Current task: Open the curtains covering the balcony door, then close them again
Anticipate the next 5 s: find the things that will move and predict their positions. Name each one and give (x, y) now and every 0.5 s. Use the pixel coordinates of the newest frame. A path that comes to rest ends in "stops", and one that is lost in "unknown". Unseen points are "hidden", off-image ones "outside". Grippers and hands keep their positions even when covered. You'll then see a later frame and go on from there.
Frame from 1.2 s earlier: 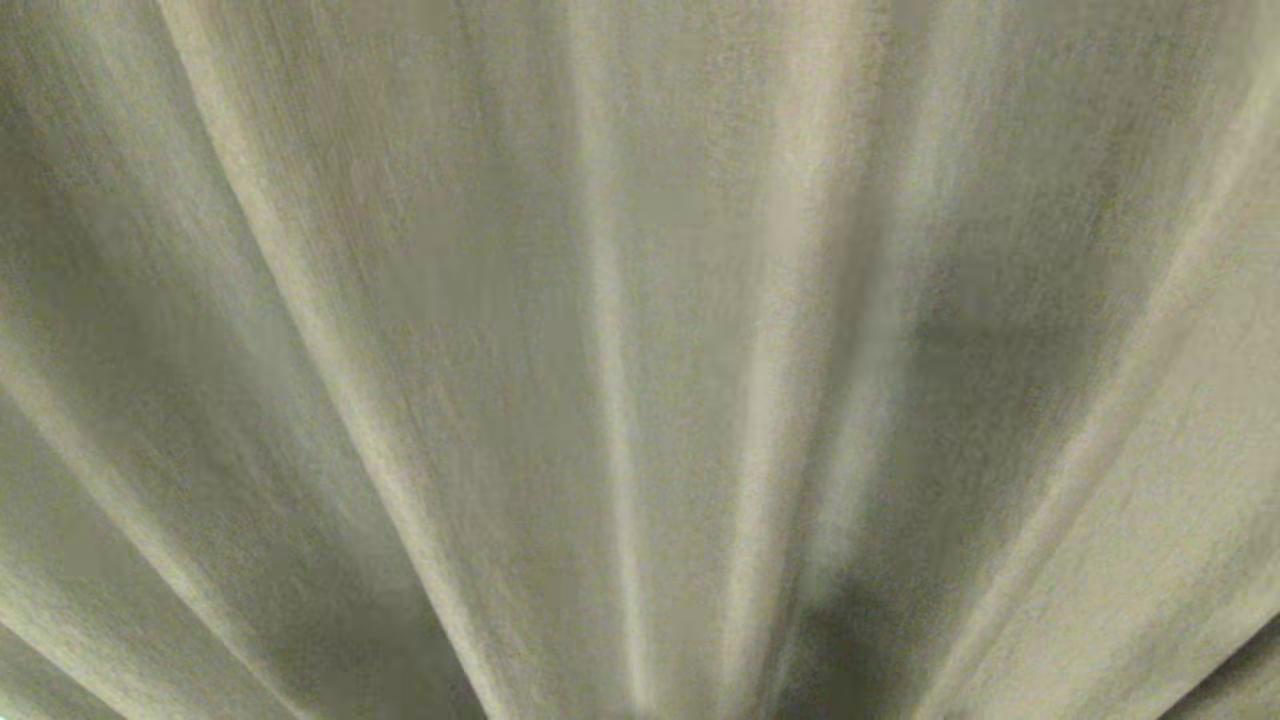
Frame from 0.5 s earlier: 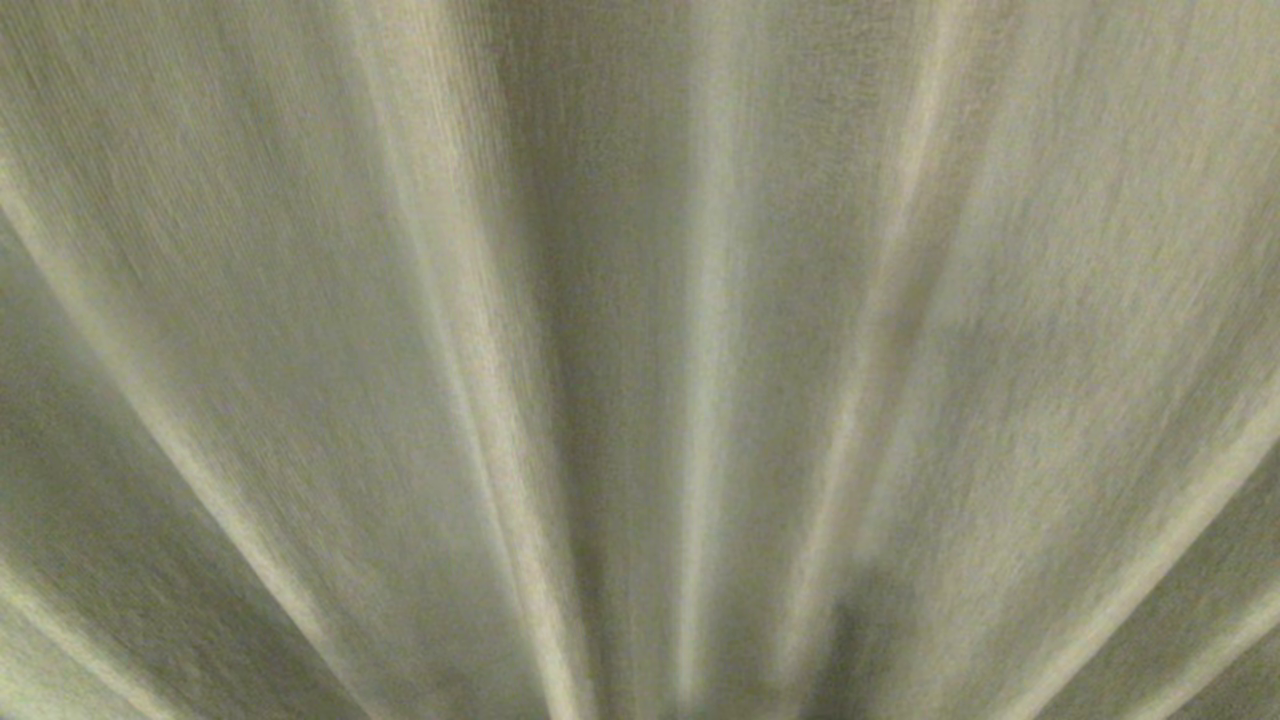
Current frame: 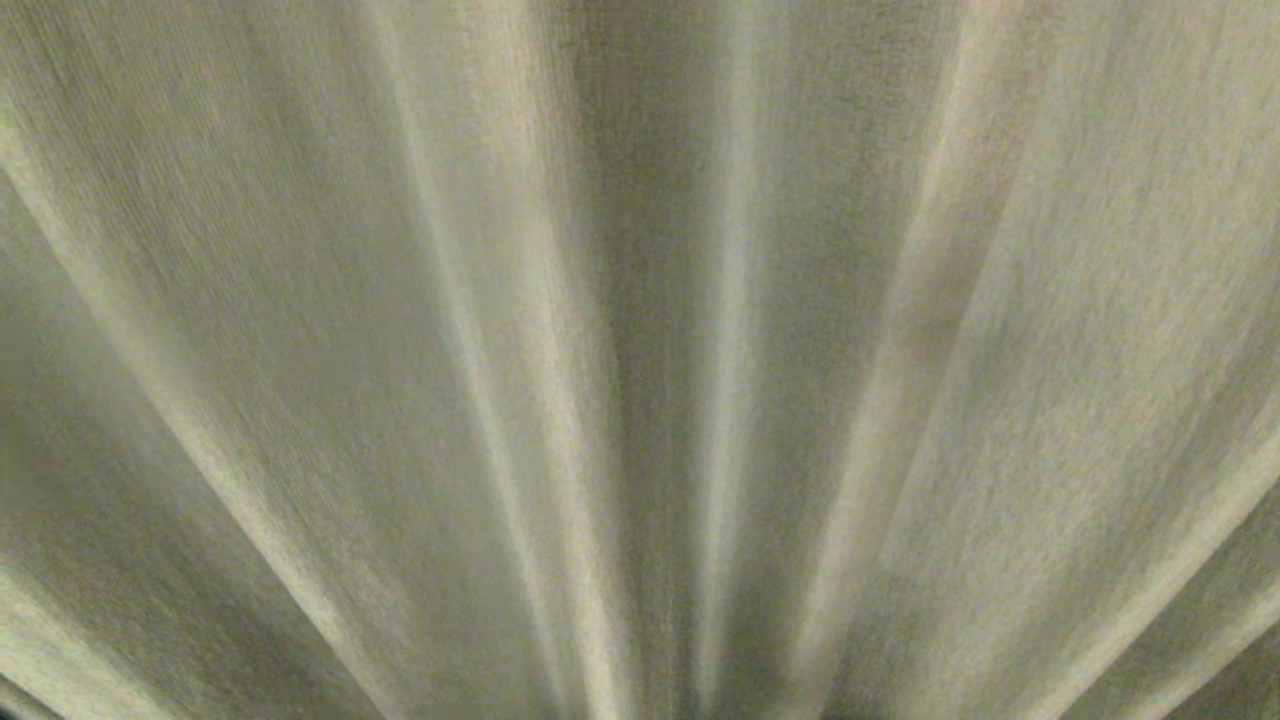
grey curtain panel: (640, 360) (640, 360) (640, 360) (642, 359) (644, 358) (656, 354) (669, 349) (724, 347) (828, 348) (855, 348) (865, 348)
grey curtain panel: hidden hidden hidden hidden (18, 704) (46, 669) (79, 628) (129, 548) (201, 425) (217, 392) (229, 389)

